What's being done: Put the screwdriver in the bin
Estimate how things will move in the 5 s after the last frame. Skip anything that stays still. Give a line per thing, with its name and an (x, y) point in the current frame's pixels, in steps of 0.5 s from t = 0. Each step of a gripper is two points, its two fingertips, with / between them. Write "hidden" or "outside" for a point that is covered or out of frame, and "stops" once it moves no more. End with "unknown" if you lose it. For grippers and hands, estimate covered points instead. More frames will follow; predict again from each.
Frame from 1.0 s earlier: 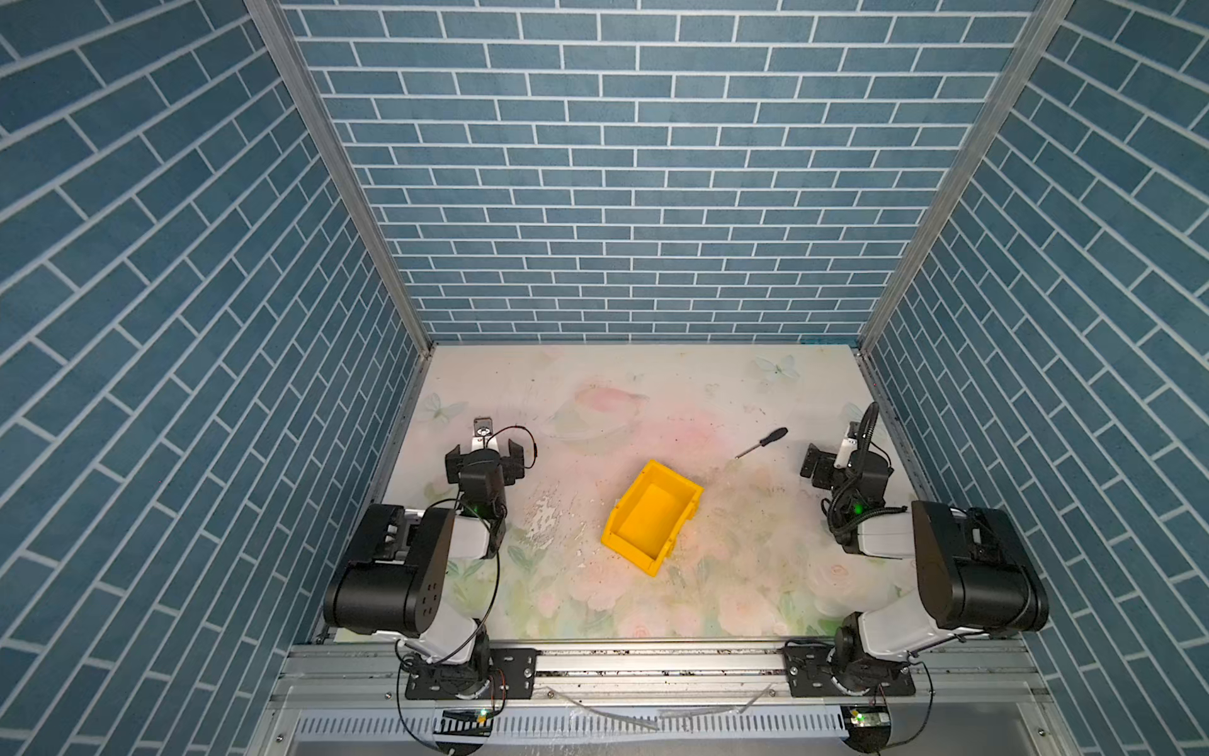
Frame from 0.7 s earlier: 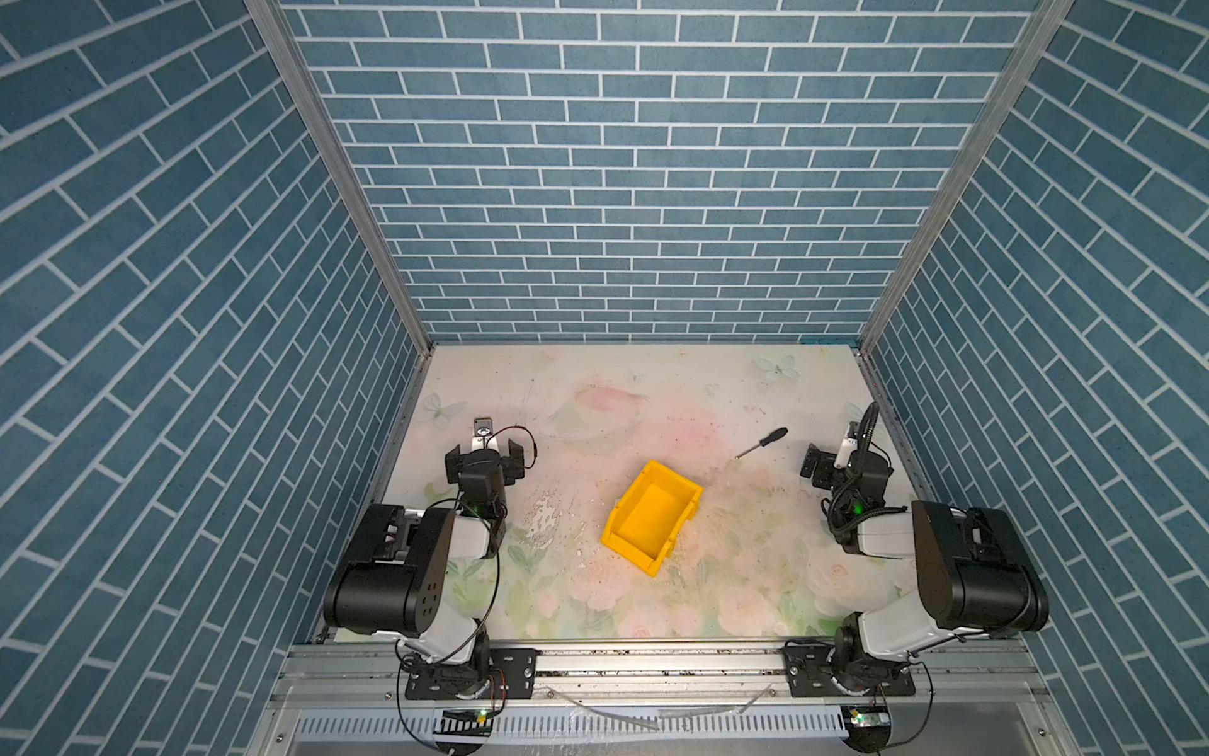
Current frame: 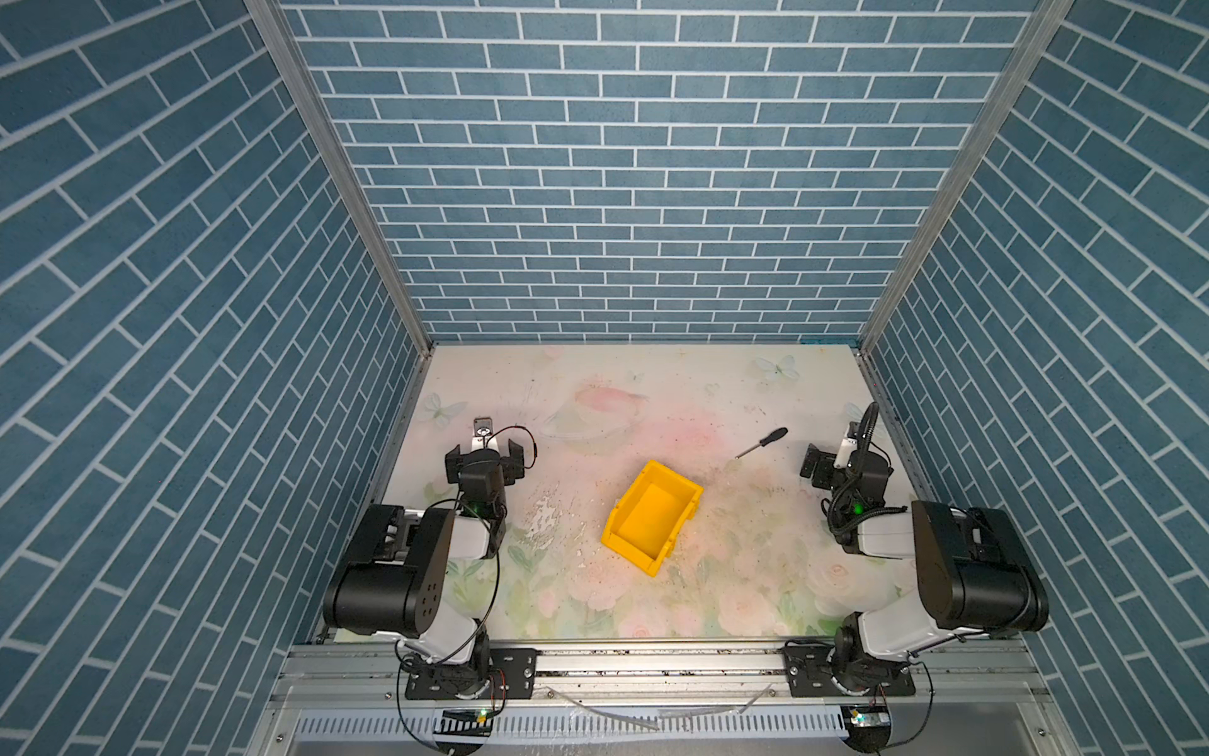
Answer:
black-handled screwdriver: (763, 442) (763, 442) (763, 442) (763, 442) (763, 442) (763, 442) (769, 446) (767, 431) (728, 414) (700, 406) (692, 405)
left gripper: (455, 446)/(514, 440) (486, 412)/(544, 420) (606, 410)/(654, 446) (671, 443)/(707, 490) (676, 446)/(710, 495) (676, 446)/(710, 495) (673, 444)/(710, 491) (650, 442)/(703, 471) (659, 433)/(704, 434) (672, 419)/(705, 418) (676, 412)/(699, 412)
right gripper: (810, 446)/(863, 450) (816, 429)/(869, 437) (795, 404)/(839, 408) (767, 411)/(804, 416) (763, 424)/(793, 440) (763, 429)/(780, 442) (767, 431)/(780, 437) (767, 412)/(776, 416) (728, 390)/(736, 397) (699, 380)/(705, 389) (690, 379)/(696, 388)

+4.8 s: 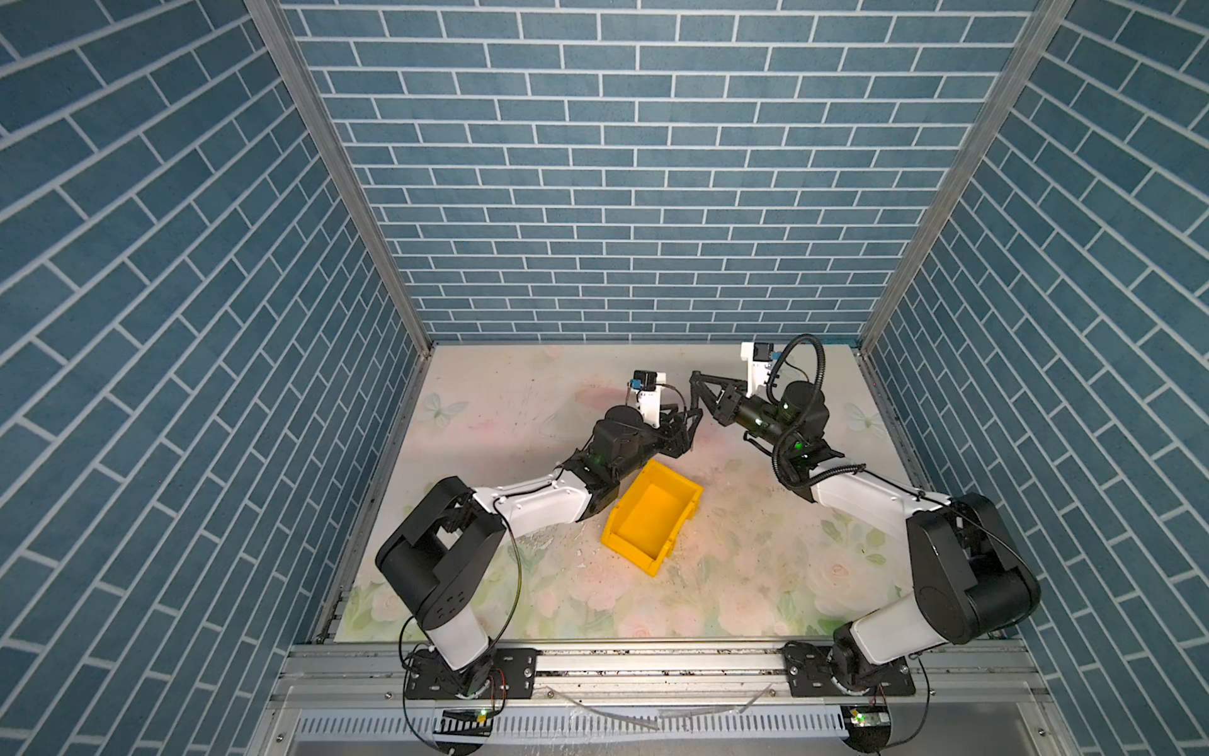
black-handled screwdriver: (693, 404) (690, 406) (684, 410) (661, 444) (648, 478) (649, 499) (656, 510) stops
left gripper: (674, 412)/(701, 412) (678, 412)/(697, 412) (678, 414)/(689, 414) (654, 447)/(665, 449) (640, 482)/(651, 485) (643, 502)/(652, 506) (646, 502)/(664, 507) (639, 491)/(674, 499) (592, 457)/(638, 463) (525, 441)/(577, 444) (472, 451)/(529, 454)
right gripper: (691, 378)/(697, 387) (689, 380)/(695, 389) (688, 382)/(693, 399) (694, 440)/(720, 466) (697, 491)/(737, 517) (695, 517)/(739, 539) (694, 522)/(739, 542) (694, 512)/(737, 534) (716, 475)/(748, 506) (760, 448)/(793, 473) (799, 446)/(850, 450)

